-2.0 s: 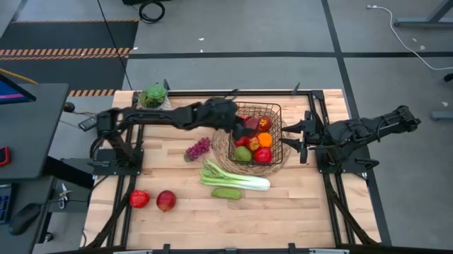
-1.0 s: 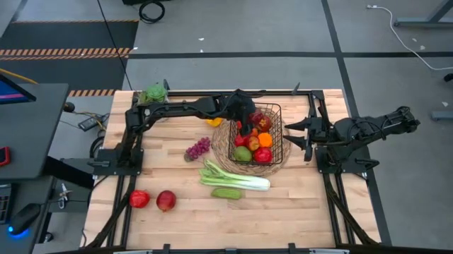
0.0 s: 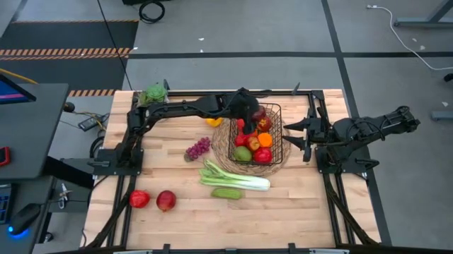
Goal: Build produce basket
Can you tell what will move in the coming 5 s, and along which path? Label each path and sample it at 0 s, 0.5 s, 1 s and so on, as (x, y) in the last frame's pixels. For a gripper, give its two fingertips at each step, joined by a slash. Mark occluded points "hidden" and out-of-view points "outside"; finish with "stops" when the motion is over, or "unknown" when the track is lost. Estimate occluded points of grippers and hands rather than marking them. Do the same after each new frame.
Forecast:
dark red onion: (257, 113) (260, 121) (259, 124) (250, 127) (243, 128) stops
yellow bell pepper: (212, 118) (212, 118) (212, 118) (212, 118) (212, 118) (212, 118) (212, 118) (209, 120) (205, 122) stops
robot's left gripper: (253, 104)/(258, 121) (259, 110)/(262, 128) (264, 113)/(265, 132) (257, 102)/(260, 122) (242, 97)/(247, 116) (214, 99)/(221, 117) (204, 106)/(211, 122) (214, 101)/(209, 116) (216, 108)/(209, 123) (212, 117)/(206, 133) (206, 114)/(203, 131)
robot's right gripper: (282, 136)/(283, 127) (278, 126)/(282, 118) (263, 123)/(268, 116) (266, 120)/(271, 113) (280, 116)/(285, 109) (282, 116)/(286, 109) (281, 114)/(286, 107) (281, 115)/(285, 107) (280, 118)/(284, 110) stops

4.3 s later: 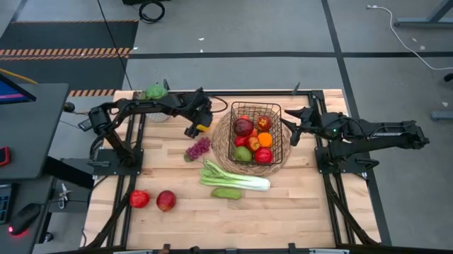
yellow bell pepper: (203, 123) (202, 123) (202, 123) (201, 122) (199, 124) (198, 126) (199, 125) (199, 125) (198, 124) (200, 122) (219, 130)
robot's left gripper: (212, 116)/(205, 131) (209, 114)/(206, 130) (205, 115)/(201, 132) (206, 112)/(200, 128) (205, 117)/(198, 132) (200, 118)/(198, 134) (199, 118)/(200, 133) (197, 119)/(197, 134) (195, 120)/(194, 133) (194, 116)/(194, 128) (220, 127)/(218, 139)

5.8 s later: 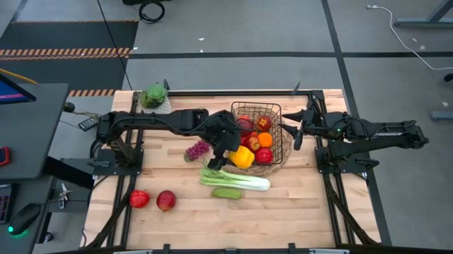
yellow bell pepper: (241, 157) (242, 152) (244, 146) (244, 145) (244, 146) (251, 140) (262, 130) (267, 128) (266, 128) (264, 125) (265, 129)
robot's left gripper: (243, 151)/(237, 165) (245, 146)/(236, 160) (253, 140)/(241, 140) (254, 149)/(246, 140) (254, 144)/(242, 150) (255, 140)/(244, 153) (258, 118)/(259, 132) (262, 119)/(266, 132) (263, 125)/(266, 138) (258, 122)/(261, 134) (258, 120)/(263, 135)
robot's right gripper: (279, 123)/(282, 116) (279, 124)/(282, 116) (279, 124)/(282, 116) (279, 124)/(282, 116) (279, 124)/(282, 116) (278, 126)/(281, 118) (285, 124)/(287, 116) (289, 122)/(292, 114) stops

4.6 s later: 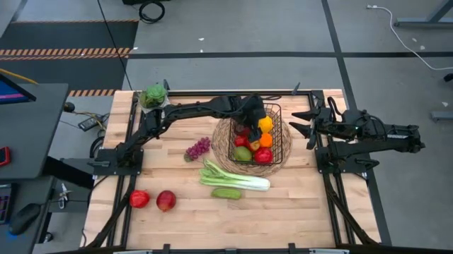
red pomegranate: (166, 200) (166, 200) (166, 200) (166, 200) (166, 200) (166, 200) (166, 200) (176, 196) (191, 185) (202, 183) (219, 190)
robot's left gripper: (258, 122)/(262, 134) (257, 120)/(262, 135) (255, 115)/(255, 133) (223, 132)/(226, 151) (184, 178)/(192, 195) (157, 190)/(166, 207) (150, 193)/(156, 212) (166, 191)/(167, 209) (188, 178)/(189, 195) (194, 173)/(196, 190) (198, 177)/(203, 194)
robot's right gripper: (289, 123)/(291, 115) (289, 123)/(291, 115) (289, 123)/(291, 115) (290, 120)/(292, 112) (295, 110)/(298, 100) (284, 107)/(288, 97) (278, 105)/(282, 95) (278, 105)/(282, 95) (276, 106)/(281, 96) stops

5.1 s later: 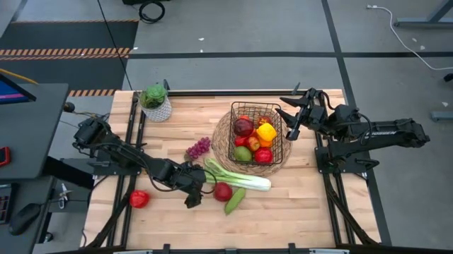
red pomegranate: (222, 192) (223, 192) (223, 192) (224, 192) (224, 193) (223, 192) (224, 179) (225, 164) (229, 155) (230, 153) (231, 150)
robot's left gripper: (199, 179)/(203, 196) (218, 185)/(217, 203) (227, 182)/(224, 200) (230, 185)/(227, 203) (229, 185)/(227, 203) (229, 185)/(227, 203) (228, 172)/(227, 191) (229, 154)/(229, 173) (235, 152)/(230, 166) (236, 160)/(230, 157) (236, 162)/(230, 156)
robot's right gripper: (276, 108)/(280, 98) (276, 108)/(279, 99) (275, 110)/(278, 101) (275, 111)/(278, 101) (275, 111)/(278, 101) (274, 111)/(278, 102) (273, 113)/(276, 104) (274, 118)/(276, 109) (276, 124)/(278, 116) (276, 132)/(277, 124) (276, 134)/(277, 125)

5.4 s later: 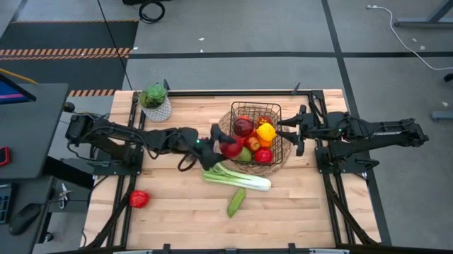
red pomegranate: (231, 146) (231, 142) (235, 137) (239, 133) (248, 141) (248, 142) (243, 148) stops
robot's left gripper: (237, 142)/(232, 157) (231, 134)/(237, 143) (230, 134)/(237, 138) (237, 125)/(245, 135) (248, 131)/(257, 145) (250, 133)/(255, 149) (249, 133)/(253, 151) (232, 136)/(236, 157) (183, 181)/(188, 201) (134, 194)/(146, 210) (129, 196)/(136, 215)
robot's right gripper: (276, 132)/(277, 123) (276, 126)/(278, 118) (276, 127)/(278, 118) (276, 131)/(277, 122) (281, 133)/(281, 124) (281, 133)/(281, 125) (281, 133)/(281, 124) (282, 130)/(282, 121) (286, 123)/(287, 112) stops

